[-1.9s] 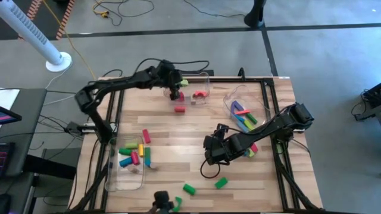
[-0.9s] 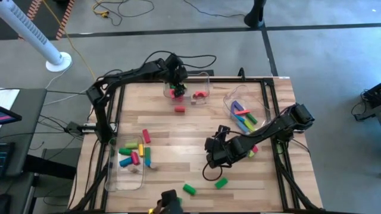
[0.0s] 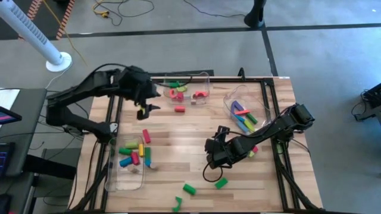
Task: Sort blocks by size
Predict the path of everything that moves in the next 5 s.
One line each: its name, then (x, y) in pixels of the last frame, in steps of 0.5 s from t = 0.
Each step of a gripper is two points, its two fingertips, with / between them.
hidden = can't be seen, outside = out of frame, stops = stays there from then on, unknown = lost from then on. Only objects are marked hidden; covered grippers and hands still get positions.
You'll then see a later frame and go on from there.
robot's left gripper: (161, 96)/(160, 107) (152, 104)/(152, 116) (150, 116)/(149, 127) (155, 127)/(153, 138) (159, 134)/(156, 145) (160, 135)/(157, 146) (160, 134)/(157, 146) (162, 135)/(159, 146) (163, 129)/(162, 141) (162, 127)/(161, 140) (157, 128)/(155, 141)
robot's right gripper: (210, 146)/(212, 136) (207, 149)/(209, 139) (200, 149)/(201, 138) (195, 148)/(195, 138) (190, 149)/(189, 139) (177, 149)/(176, 139) (178, 153)/(175, 143) (170, 153)/(167, 144) (156, 148)/(154, 138) (148, 145)/(147, 136) (145, 141)/(144, 133)

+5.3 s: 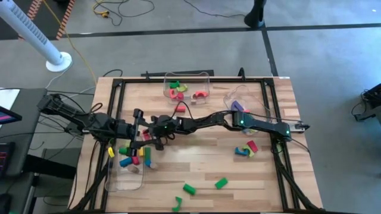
crimson rectangular block: (146, 136) (150, 136) (155, 136) (170, 137) hidden hidden (180, 137) hidden hidden hidden hidden
robot's left gripper: (157, 128)/(156, 141) (158, 129)/(156, 142) (159, 130)/(157, 143) (159, 130)/(157, 143) (159, 130)/(157, 143) (159, 130)/(157, 143) (159, 131)/(157, 144) (159, 131)/(157, 144) (159, 131)/(157, 144) (160, 131)/(158, 143) (170, 132)/(170, 142)
robot's right gripper: (145, 142)/(144, 133) (150, 141)/(149, 133) (158, 141)/(157, 132) (177, 144)/(175, 136) (182, 145)/(179, 136) (182, 141)/(182, 132) (181, 142)/(183, 134) (184, 143)/(186, 135) (186, 144)/(186, 139) (184, 138)/(184, 133) (186, 139)/(186, 133)

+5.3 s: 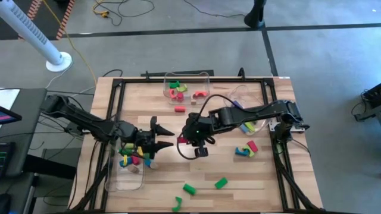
crimson rectangular block: (185, 140) (185, 139) (185, 139) (185, 139) (185, 139) (185, 139) (185, 138) (186, 132) (187, 125) (186, 119) (186, 118)
robot's left gripper: (175, 135)/(174, 144) (179, 135)/(179, 143) (184, 134)/(184, 141) (184, 134)/(184, 141) (184, 137)/(184, 139) (184, 138)/(183, 140) (184, 136)/(184, 138) (186, 131)/(186, 133) (187, 122)/(187, 125) (186, 117)/(186, 120) (186, 118)/(186, 121)
robot's right gripper: (188, 143)/(187, 137) (186, 141)/(185, 135) (185, 142)/(184, 136) (185, 142)/(184, 136) (185, 143)/(185, 137) (187, 142)/(187, 134) (198, 138)/(197, 127) (206, 126)/(206, 114) (217, 121)/(217, 109) (204, 129)/(205, 116) (193, 125)/(194, 112)

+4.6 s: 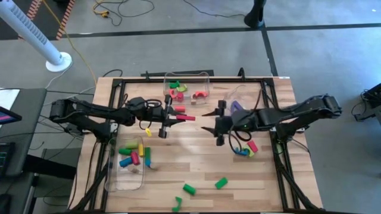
crimson rectangular block: (186, 118) (186, 118) (186, 118) (190, 117) (196, 115) (214, 110) hidden hidden hidden hidden hidden
robot's left gripper: (186, 117)/(186, 120) (186, 119)/(186, 121) (186, 119)/(186, 121) (186, 119)/(186, 121) (187, 117)/(186, 123) (187, 120)/(186, 127) (186, 123)/(185, 129) (185, 128)/(184, 134) stops
robot's right gripper: (201, 127)/(202, 115) (192, 124)/(194, 112) (190, 122)/(191, 115) (189, 122)/(190, 117) (194, 121)/(195, 116) (217, 113)/(218, 109) (240, 109)/(243, 106) (243, 108)/(246, 105) stops

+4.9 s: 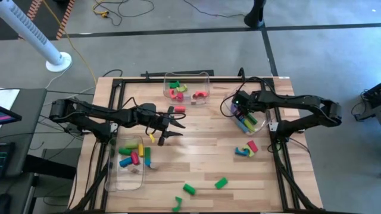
robot's left gripper: (185, 129)/(183, 135) (185, 129)/(183, 135) (183, 134)/(181, 140) (182, 138)/(180, 143) (181, 144)/(178, 149) (179, 151)/(176, 156) (177, 156)/(173, 161) (173, 166)/(169, 171) (169, 175)/(165, 180) (166, 177)/(163, 183) (166, 177)/(163, 183)
robot's right gripper: (242, 109)/(248, 104) (239, 104)/(245, 99) (230, 117)/(234, 109) (229, 134)/(231, 125) (229, 146)/(229, 137) (229, 156)/(227, 146) (228, 164)/(226, 154) (216, 183)/(213, 173) (200, 202)/(196, 192) (187, 212)/(182, 203) (182, 211)/(176, 203)

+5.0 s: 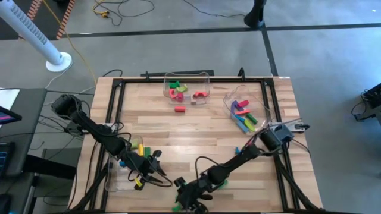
green arch block: (177, 204) (177, 204) (178, 204) (177, 198) (175, 192) (174, 190) (176, 190) (178, 190) (179, 190) (181, 190) (181, 194)
robot's left gripper: (166, 177)/(163, 183) (165, 176)/(162, 182) (165, 175)/(162, 181) (162, 183)/(159, 189) (163, 182)/(159, 188) (166, 187)/(163, 193) (175, 187)/(171, 194) (180, 185)/(174, 193) (181, 183)/(175, 192) (182, 183)/(177, 190) (181, 187)/(177, 192)
robot's right gripper: (182, 211)/(176, 203) (182, 207)/(177, 199) (182, 204)/(177, 198) (184, 192)/(181, 187) (180, 201)/(176, 192) (185, 197)/(181, 187) (199, 194)/(196, 183) (203, 197)/(200, 186) stops

